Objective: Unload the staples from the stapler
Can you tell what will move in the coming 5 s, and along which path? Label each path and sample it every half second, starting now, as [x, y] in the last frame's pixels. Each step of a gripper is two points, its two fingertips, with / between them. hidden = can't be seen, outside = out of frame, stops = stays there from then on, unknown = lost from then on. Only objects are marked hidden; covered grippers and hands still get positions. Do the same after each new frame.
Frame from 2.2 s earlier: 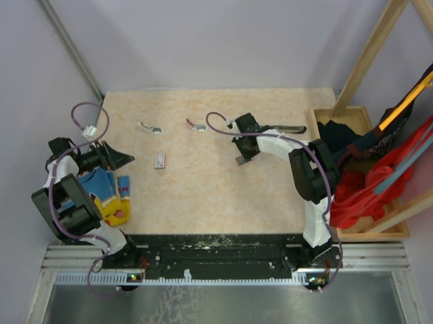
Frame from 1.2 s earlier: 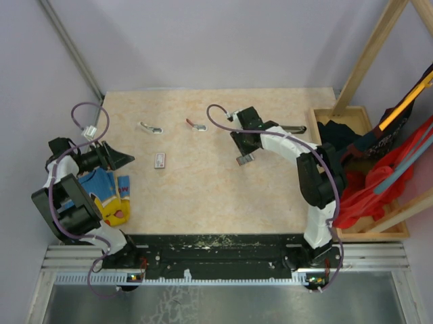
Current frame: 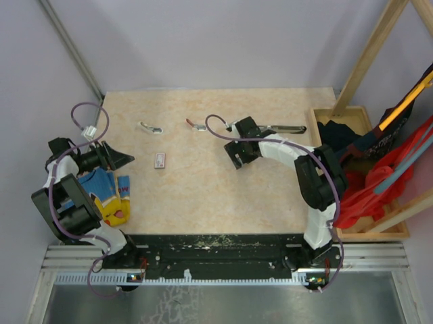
robot's left gripper: [125, 155]/[133, 157] [125, 155]/[133, 157] [125, 155]/[133, 157] [125, 156]/[132, 157] [124, 156]/[132, 157] [125, 156]/[132, 157] [125, 156]/[133, 157] [148, 159]/[159, 162] [156, 164]/[169, 167] [171, 166]/[183, 172] [160, 150]/[172, 155]
robot's right gripper: [236, 166]/[252, 156] [236, 167]/[251, 158] [237, 167]/[251, 158] [237, 165]/[248, 158] [239, 164]/[247, 158] [239, 164]/[248, 158] [232, 159]/[249, 147] [243, 143]/[262, 130] [243, 149]/[262, 136] stops

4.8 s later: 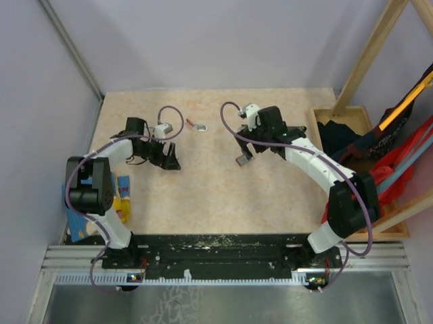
white and red staple box sleeve: hidden hidden [171, 159] [175, 161] [180, 164] [185, 167] [186, 167] [186, 167] [186, 167] [187, 171] [188, 172]
small inner tray of staples: [245, 159] [245, 159] [245, 159] [245, 159] [244, 160] [243, 160] [237, 161] [233, 163] stops
robot's left gripper: [168, 161]/[180, 167] [158, 151]/[170, 153] [162, 155]/[171, 156] [169, 159]/[177, 160] [176, 162]/[184, 164] [178, 164]/[185, 166] [179, 165]/[186, 167] [178, 165]/[186, 167] [179, 165]/[186, 167] [180, 168]/[186, 170] [181, 169]/[187, 171]
robot's right gripper: [244, 151]/[262, 137] [244, 153]/[262, 140] [243, 154]/[261, 142] [245, 162]/[262, 151] [243, 167]/[260, 158] [239, 165]/[254, 157] [233, 172]/[246, 163] [236, 173]/[248, 159] [238, 168]/[246, 150] [234, 171]/[237, 153] [234, 171]/[237, 155]

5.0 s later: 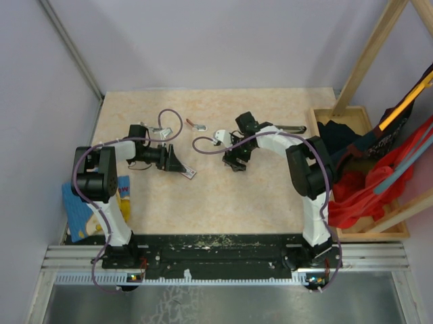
small inner tray of staples: [232, 162] [232, 162] [231, 163] [228, 165] [220, 171] [211, 178] [204, 180] [201, 179] stops
robot's right gripper: [234, 171]/[237, 155] [233, 167]/[235, 157] [233, 170]/[234, 161] [231, 170]/[232, 162] [221, 176]/[223, 168] [211, 184]/[214, 177] [207, 185]/[210, 178] [204, 183]/[208, 176] [203, 182]/[207, 175] stops

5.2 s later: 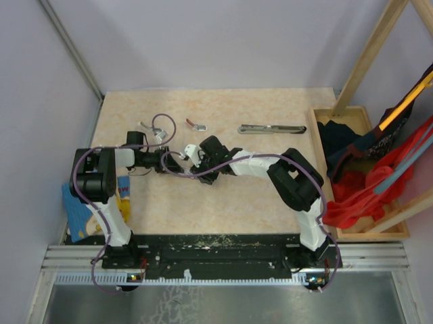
white and red staple box sleeve: [186, 172] [185, 171] [182, 169] [181, 167] [181, 167] [181, 167] [181, 168] [185, 168] [189, 169] [195, 169] [201, 168]
small inner tray of staples: [198, 177] [197, 176] [196, 174] [194, 171] [194, 171] [194, 171] [194, 171] [191, 170] [190, 169] hidden hidden
robot's left gripper: [181, 171]/[184, 171] [181, 171]/[185, 171] [175, 167]/[181, 166] [174, 166]/[180, 164] [169, 163]/[178, 161] [170, 164]/[177, 162] [174, 166]/[179, 165] [177, 167]/[182, 166] [182, 169]/[186, 168] [185, 171]/[189, 170] [192, 170]/[197, 169]
robot's right gripper: [201, 181]/[204, 174] [199, 179]/[202, 172] [199, 180]/[203, 170] [201, 180]/[207, 166] [203, 176]/[210, 163] [210, 174]/[216, 167] [207, 171]/[211, 166] [202, 169]/[206, 165] [200, 168]/[204, 164] [208, 168]/[213, 163] [223, 160]/[232, 151]

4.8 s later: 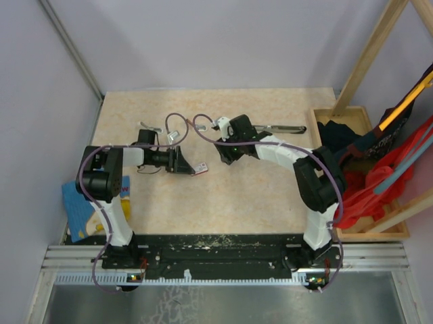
white and red staple box sleeve: [200, 169] [202, 167] [202, 167] [202, 167] [202, 167] [202, 167] [204, 168] [207, 172] [210, 173] hidden hidden
robot's left gripper: [191, 172]/[195, 172] [193, 166]/[198, 166] [192, 165]/[198, 166] [192, 165]/[198, 165] [193, 165]/[199, 165] [193, 164]/[199, 165] [195, 165]/[201, 166] [202, 168]/[207, 169] [193, 162]/[200, 164] [157, 151]/[166, 153] [129, 154]/[137, 153]
robot's right gripper: [222, 160]/[230, 153] [220, 167]/[227, 160] [216, 171]/[218, 170] [213, 169]/[215, 169] [211, 168]/[212, 167] [211, 167]/[212, 167] [220, 160]/[222, 159] [230, 152]/[235, 147] [215, 172]/[222, 156] [210, 179]/[216, 162] [208, 181]/[211, 167]

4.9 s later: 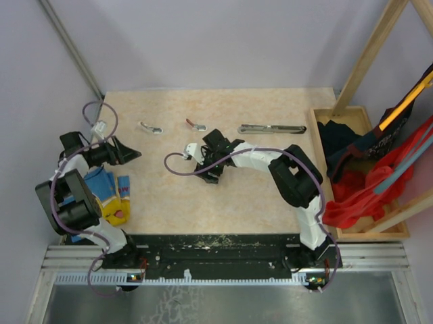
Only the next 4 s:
white and red staple box sleeve: hidden [211, 171] [214, 161] [218, 150] [219, 149] stops
robot's left gripper: [132, 153]/[141, 153] [125, 157]/[132, 156] [125, 158]/[132, 157] [124, 158]/[131, 157] [124, 159]/[131, 158] [121, 156]/[130, 157] [147, 147]/[160, 156] [149, 149]/[165, 161] [137, 155]/[158, 165]
robot's right gripper: [207, 181]/[211, 167] [209, 175]/[211, 165] [215, 163]/[217, 154] [219, 151]/[221, 142] [220, 151]/[223, 139] [223, 147]/[233, 129] [262, 138]/[283, 126] [286, 148]/[311, 141] [295, 159]/[323, 155]

